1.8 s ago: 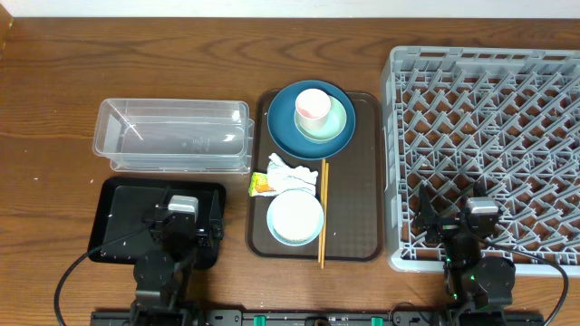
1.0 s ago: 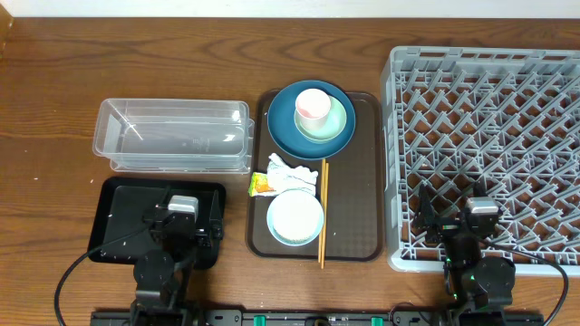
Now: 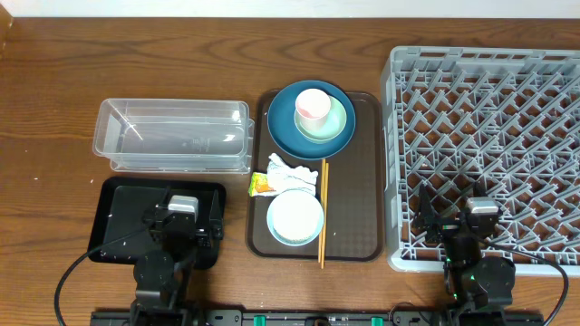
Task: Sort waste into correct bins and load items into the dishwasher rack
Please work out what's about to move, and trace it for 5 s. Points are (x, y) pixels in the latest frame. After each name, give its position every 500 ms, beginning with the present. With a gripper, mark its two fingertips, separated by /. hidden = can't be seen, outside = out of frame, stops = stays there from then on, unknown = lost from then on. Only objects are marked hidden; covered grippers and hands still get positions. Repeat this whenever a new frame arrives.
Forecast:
robot's left gripper: (170, 187)/(215, 192) (170, 187)/(215, 192) (170, 187)/(215, 192) (174, 183)/(219, 190) (214, 187)/(249, 209) (236, 190)/(265, 202) (263, 187)/(278, 182) (195, 214)/(196, 214) (196, 205)/(197, 205) (213, 187)/(214, 187) (217, 187)/(217, 187)

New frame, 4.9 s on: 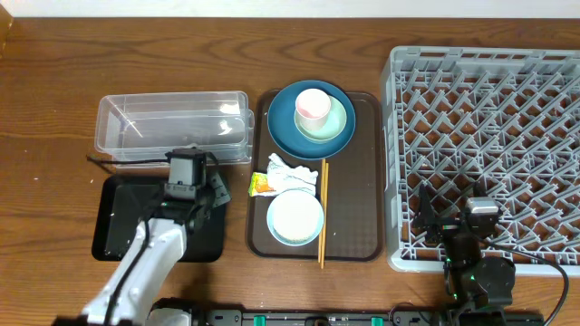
crumpled white napkin: (291, 177) (291, 177) (291, 177) (291, 177) (291, 177) (291, 177) (291, 177) (291, 178) (284, 172) (266, 157) (234, 137)
robot's left gripper: (214, 184)/(215, 184) (255, 233)/(259, 232) (307, 243)/(317, 244) (332, 233)/(345, 235) (315, 217)/(329, 221) (307, 212)/(321, 218) (284, 166)/(304, 169) (269, 174)/(289, 177) (279, 185)/(280, 185) (273, 165)/(274, 165) (212, 128)/(213, 128)

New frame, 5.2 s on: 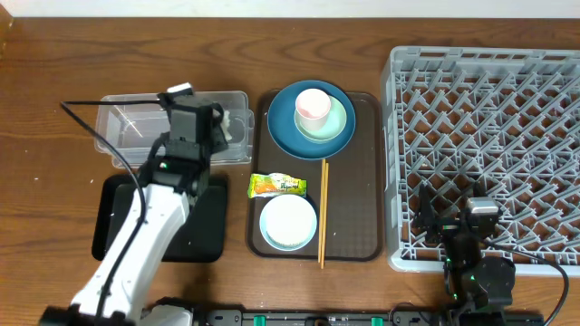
light blue bowl: (288, 222) (288, 222) (288, 222) (288, 222) (294, 233) (301, 234) stops
white rice: (288, 221) (288, 221) (288, 221) (288, 221) (294, 232) (301, 233) stops
wooden chopstick: (324, 216) (324, 216) (324, 216) (324, 216) (327, 217) (344, 219) (359, 221) (368, 222) stops
robot's left gripper: (195, 124)/(197, 123) (180, 126)/(209, 117) (244, 187)/(245, 187) (271, 172)/(272, 172) (277, 207)/(278, 207) (266, 197)/(283, 198) (246, 176)/(267, 177) (243, 181)/(263, 183) (245, 185)/(264, 187) (244, 184)/(263, 187) (253, 169)/(273, 168)

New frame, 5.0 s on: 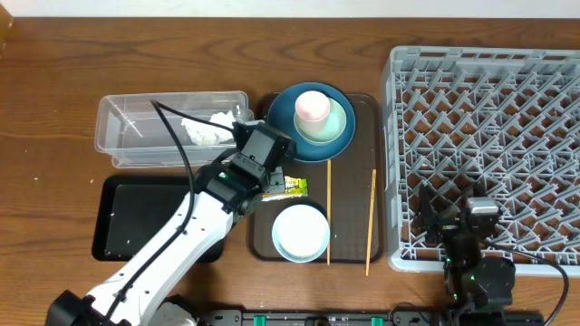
yellow-green snack wrapper: (279, 188) hidden hidden (280, 188) (280, 188) (280, 188) (282, 170) (263, 125) (180, 84) hidden (168, 139)
robot's left gripper: (253, 170)/(274, 169) (257, 166)/(274, 187) (262, 184)/(269, 211) (267, 181)/(274, 210) (269, 185)/(277, 211) (273, 198)/(274, 200) (275, 187)/(276, 188) (256, 136)/(257, 137) (192, 103)/(193, 103) (169, 111)/(175, 105) (174, 115)/(187, 98)

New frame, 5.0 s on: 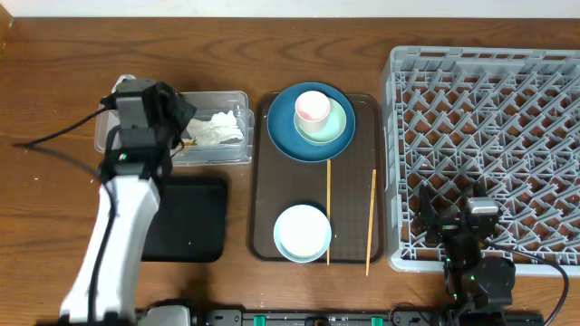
light blue bowl: (302, 234) (302, 234) (302, 234) (302, 234) (302, 234) (290, 227) (275, 213) stops
white rice: (302, 233) (302, 233) (302, 233) (302, 233) (302, 233) (290, 226) (275, 213) (275, 213) hidden hidden hidden
robot's left gripper: (170, 113)/(184, 96) (253, 205)/(269, 201) (266, 230)/(284, 232) (267, 233)/(284, 236) (269, 223)/(283, 226) (261, 219)/(268, 220) (243, 207)/(250, 208) (245, 199)/(259, 201) (290, 213)/(306, 213) (290, 209)/(308, 210) (293, 209)/(310, 210)

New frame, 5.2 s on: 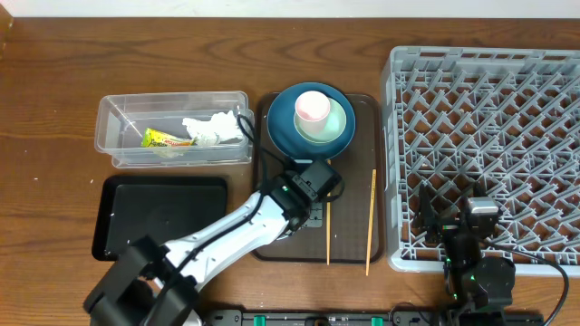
light blue bowl: (275, 213) (275, 213) (274, 211) (272, 210) (270, 208) (223, 202) (176, 197) (173, 188) (169, 179) stops
white rice: hidden hidden hidden hidden hidden hidden (172, 206) (170, 216) (169, 225) stops
robot's left gripper: (294, 210)/(310, 212) (297, 212)/(304, 212) (299, 213)/(301, 213) (299, 213)/(300, 214) (298, 207)/(299, 208) (247, 187)/(248, 187) (185, 179)/(186, 179) (172, 172)/(172, 172) (156, 171)/(156, 171) stops

